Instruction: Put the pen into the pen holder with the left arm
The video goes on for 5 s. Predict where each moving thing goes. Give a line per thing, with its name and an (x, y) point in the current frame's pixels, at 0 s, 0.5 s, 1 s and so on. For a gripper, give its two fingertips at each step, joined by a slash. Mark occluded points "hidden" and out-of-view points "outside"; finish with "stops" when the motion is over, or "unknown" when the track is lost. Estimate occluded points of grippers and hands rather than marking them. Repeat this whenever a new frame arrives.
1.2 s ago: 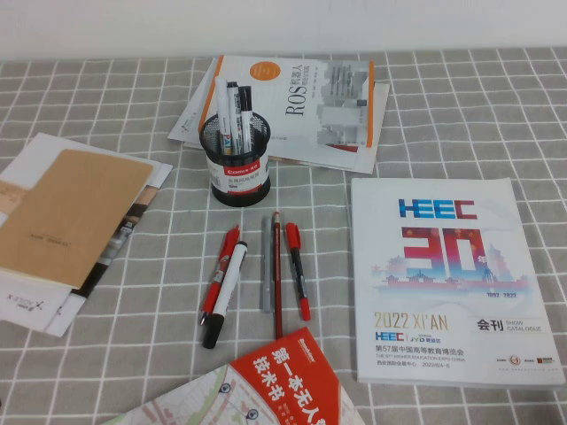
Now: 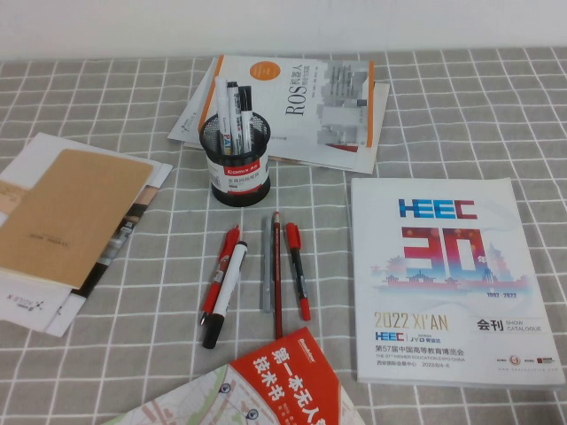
red retractable pen: (220, 274) (220, 274) (220, 274) (220, 274) (220, 274) (215, 277) (210, 280) (202, 221) (188, 93) (194, 48) (208, 65)
white marker with black cap: (225, 295) (225, 295) (225, 295) (225, 295) (225, 295) (231, 296) (238, 297) stops
robot's left gripper: outside outside (95, 257)/(95, 257) (213, 272)/(213, 272) (208, 251)/(220, 256) (206, 257)/(222, 264) (207, 267)/(221, 272) (201, 265)/(206, 267) (180, 66)/(187, 68) (199, 45)/(205, 46) (200, 73)/(206, 73)

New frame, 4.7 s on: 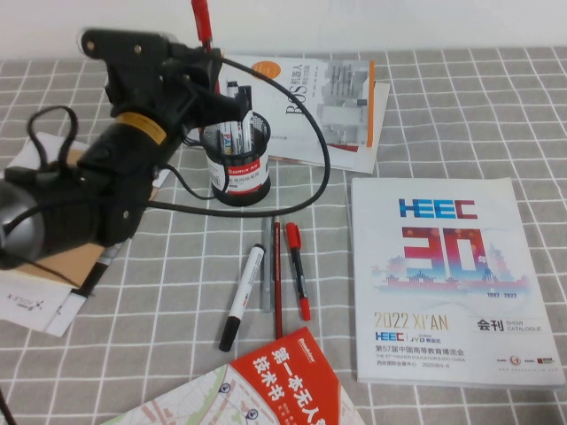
red retractable pen: (210, 57) (206, 71) (213, 92) (224, 108) (247, 151) stops
robot's left gripper: (207, 57)/(214, 58) (205, 71)/(210, 72) (212, 94)/(217, 95) (211, 99)/(227, 101) (194, 78)/(203, 79) (123, 45)/(123, 45) (38, 252)/(38, 252) (33, 287)/(33, 287) outside outside outside

